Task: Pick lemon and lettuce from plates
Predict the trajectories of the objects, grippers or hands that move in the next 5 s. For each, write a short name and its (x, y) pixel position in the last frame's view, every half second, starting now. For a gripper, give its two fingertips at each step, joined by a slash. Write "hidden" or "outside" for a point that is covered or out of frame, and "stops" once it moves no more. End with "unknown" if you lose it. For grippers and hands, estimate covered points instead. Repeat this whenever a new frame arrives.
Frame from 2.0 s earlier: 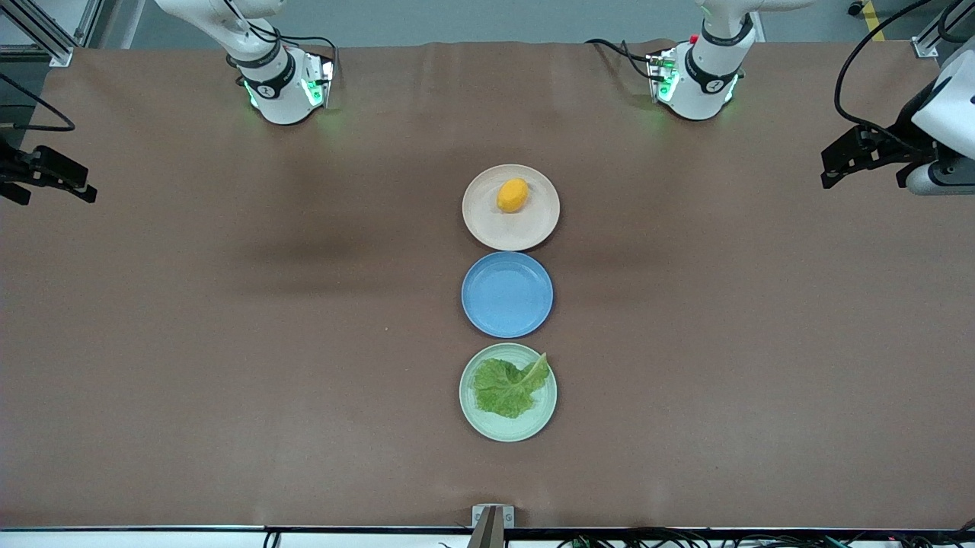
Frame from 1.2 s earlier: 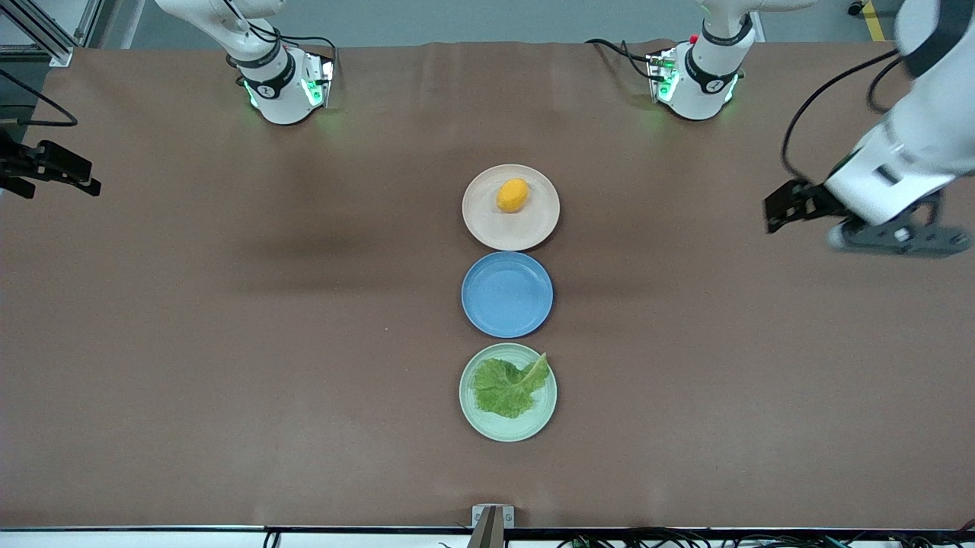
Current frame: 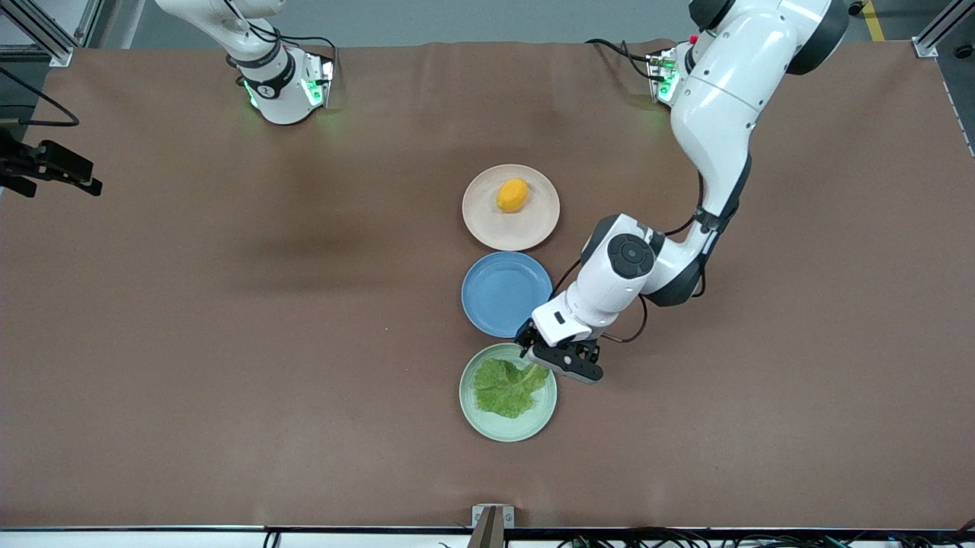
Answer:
yellow lemon: (512, 195) (512, 195) (512, 195) (512, 195) (512, 195) (512, 195) (512, 195) (512, 195) (512, 195) (510, 196) (478, 226)
green lettuce leaf: (509, 387) (509, 387) (508, 387) (506, 387) (505, 393) (529, 398) (641, 380) (688, 350) (708, 331) stops
robot's left gripper: (522, 355)/(562, 372) (519, 363)/(547, 379) (521, 369)/(545, 384) (523, 371)/(537, 380) (525, 377)/(527, 378) (551, 389)/(552, 390) (668, 360)/(670, 360) (718, 325)/(720, 326) (724, 305)/(734, 307) (734, 321)/(778, 327) (807, 305)/(866, 306)
robot's right gripper: (36, 191)/(97, 190) (26, 191)/(88, 190) (58, 220)/(115, 220) (117, 228)/(170, 235) (211, 223)/(259, 237) (340, 204)/(383, 223) (438, 175)/(476, 193) (480, 179)/(513, 197) (494, 183)/(525, 202) (501, 190)/(522, 202) (469, 223)/(492, 233)

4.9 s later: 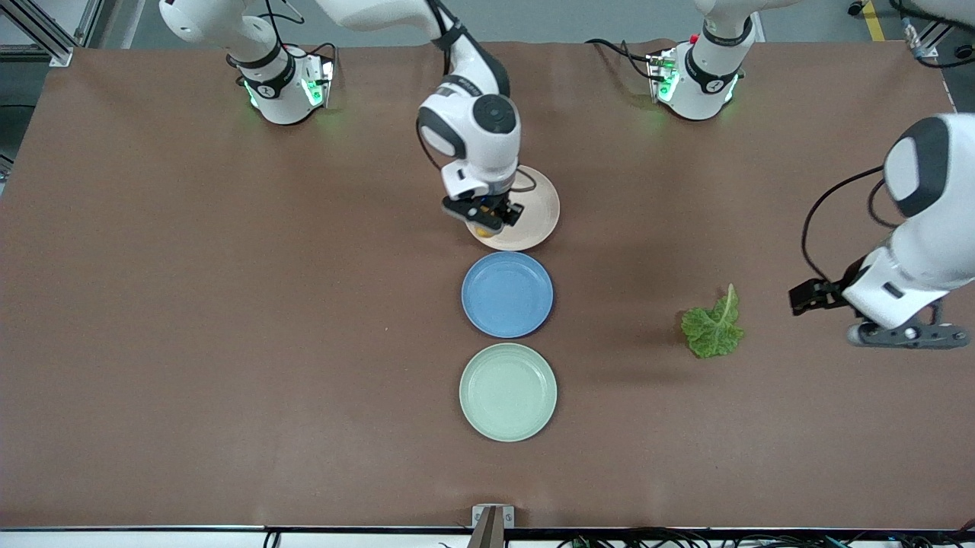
yellow lemon: (486, 222) (404, 256) (322, 291) (258, 318) (268, 318) (276, 315) stops
robot's left gripper: (797, 310)/(855, 312) (853, 261)/(919, 259) (854, 197)/(922, 197) (825, 165)/(890, 165) (815, 157)/(880, 157) (820, 168)/(885, 168) (818, 171)/(883, 171) stops
robot's right gripper: (477, 216)/(500, 226) (367, 275)/(394, 282) (266, 307)/(293, 309) (243, 314)/(269, 314) (257, 316)/(283, 314) (255, 314)/(290, 311) (194, 302)/(237, 299) (103, 272)/(157, 271) (58, 269)/(116, 269) (66, 267)/(123, 267) (57, 240)/(115, 240)

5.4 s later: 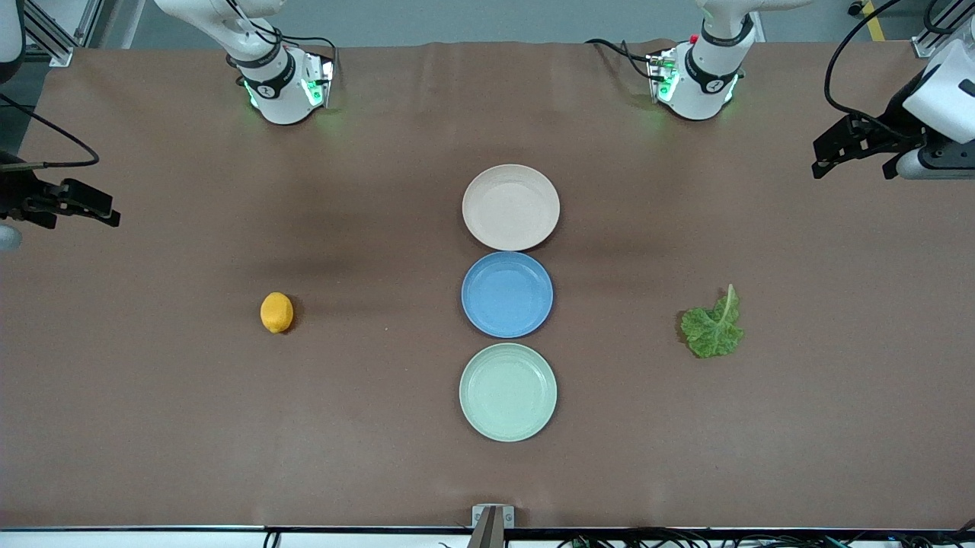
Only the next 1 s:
robot's right gripper: (57, 223)/(116, 221) (53, 211)/(113, 209) (55, 200)/(116, 196)

